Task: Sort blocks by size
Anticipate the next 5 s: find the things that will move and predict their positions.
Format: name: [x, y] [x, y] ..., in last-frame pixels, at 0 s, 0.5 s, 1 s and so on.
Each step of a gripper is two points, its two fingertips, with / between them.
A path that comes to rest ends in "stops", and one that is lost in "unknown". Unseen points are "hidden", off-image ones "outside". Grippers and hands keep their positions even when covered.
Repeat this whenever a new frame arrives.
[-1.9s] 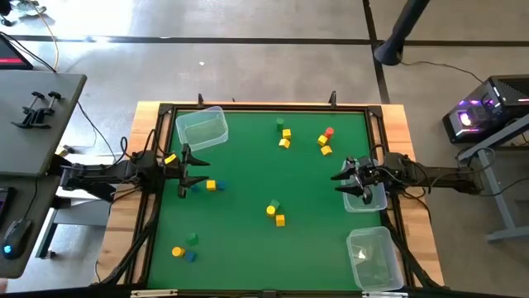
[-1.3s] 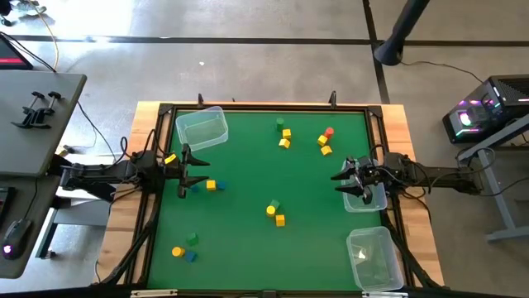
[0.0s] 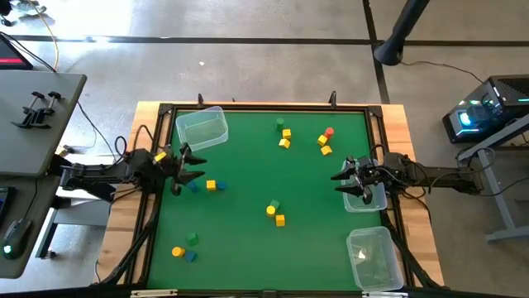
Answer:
robot's left gripper: [206, 162]/[203, 172] [169, 166]/[163, 181] [225, 154]/[227, 166] [203, 181]/[209, 190] [184, 185]/[194, 193] [186, 181]/[197, 189] [189, 183]/[197, 189] [197, 182]/[201, 185] [195, 135]/[199, 137] [192, 127]/[195, 130] [189, 118]/[191, 122]

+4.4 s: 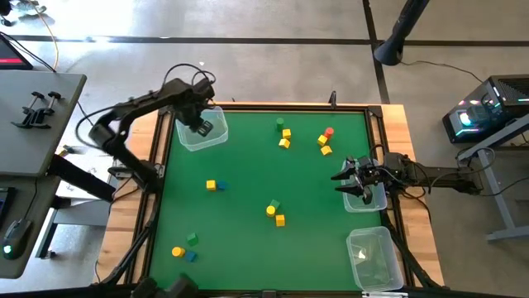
robot's left gripper: [190, 126]/[194, 129] [188, 122]/[191, 126] [192, 111]/[194, 115] [193, 113]/[196, 116] [198, 112]/[202, 114] [194, 113]/[201, 115] [190, 104]/[199, 108] [225, 98]/[232, 105] [263, 144]/[265, 155] [265, 162]/[267, 173] [265, 161]/[268, 172]
robot's right gripper: [335, 188]/[331, 179] [335, 188]/[331, 179] [335, 188]/[332, 179] [335, 188]/[331, 179] [335, 188]/[331, 179] [335, 188]/[332, 179] [335, 188]/[331, 179] [335, 188]/[332, 179] [335, 188]/[332, 179] [334, 182]/[331, 173] [329, 154]/[331, 146]

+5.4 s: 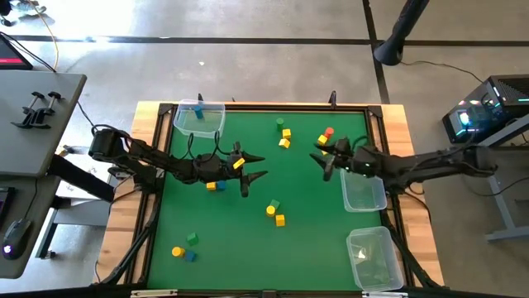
robot's right gripper: [309, 153]/[314, 145] [294, 138]/[300, 131] [284, 139]/[291, 133] [286, 140]/[292, 133] [285, 137]/[295, 130] [283, 137]/[293, 131] [283, 135]/[289, 131] [287, 136]/[292, 132] [308, 157]/[313, 152] [347, 176]/[353, 173] [347, 173]/[355, 170]

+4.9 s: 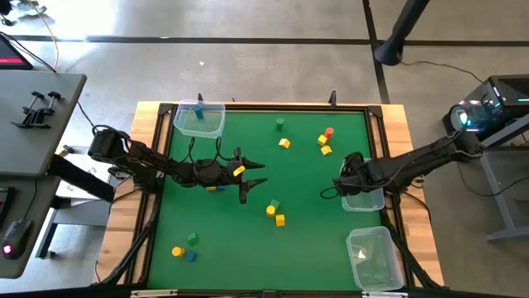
robot's right gripper: [347, 174]/[354, 172] [349, 165]/[357, 162] [316, 159]/[323, 153] [322, 150]/[328, 146] [323, 153]/[329, 149] [312, 172]/[316, 167] [315, 175]/[314, 164] [315, 176]/[309, 164] [316, 179]/[310, 168] [316, 178]/[310, 169] [308, 175]/[306, 168]

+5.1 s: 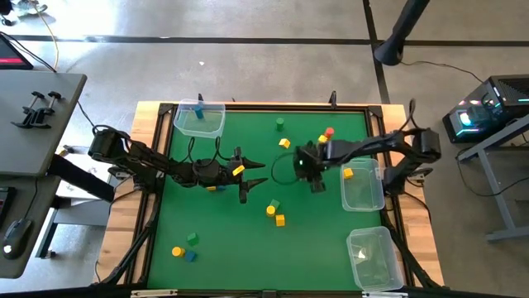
yellow cube: hidden hidden [346, 244] hidden hidden hidden hidden [365, 240] stops
robot's left gripper: [266, 167]/[268, 178] [266, 167]/[268, 179] [266, 168]/[268, 180] [266, 169]/[268, 181] [266, 169]/[268, 181] [266, 169]/[268, 181] [266, 168]/[268, 180] [266, 168]/[268, 180] [266, 172]/[267, 184] [259, 173]/[261, 185] [251, 169]/[254, 181]
robot's right gripper: [307, 177]/[305, 171] [313, 208]/[312, 200] [349, 250]/[350, 242] [366, 259]/[368, 251] [368, 257]/[368, 249] [371, 251]/[375, 235] [341, 235]/[346, 218] [309, 237]/[310, 221] [292, 219]/[291, 204] [287, 201]/[282, 187] [284, 207]/[277, 194]

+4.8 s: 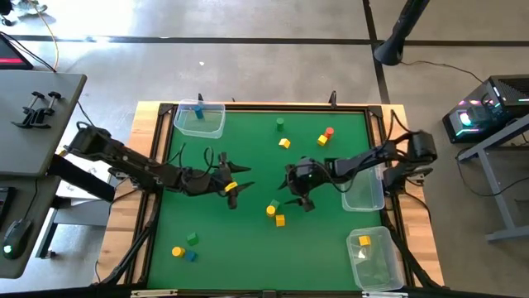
green cube: [275, 204] [275, 204] [275, 204] [276, 199] [298, 177] hidden hidden hidden hidden [365, 178] [365, 178]
yellow cylinder: [270, 211] [270, 211] [270, 211] [234, 235] [196, 251] stops
robot's left gripper: [251, 169]/[254, 181] [250, 169]/[254, 181] [250, 169]/[253, 181] [250, 170]/[253, 181] [250, 170]/[253, 181] [250, 170]/[253, 181] [250, 170]/[253, 182] [250, 170]/[253, 182] [250, 168]/[254, 179] [252, 160]/[256, 171] [271, 180]/[270, 192]
robot's right gripper: [285, 203]/[279, 190] [280, 210]/[274, 197] [277, 213]/[270, 202] [276, 203]/[274, 196] [297, 182]/[298, 175] [342, 183]/[346, 178] [355, 183]/[362, 177] [352, 181]/[358, 174] [324, 183]/[329, 174] [301, 194]/[305, 185] [289, 203]/[292, 193]

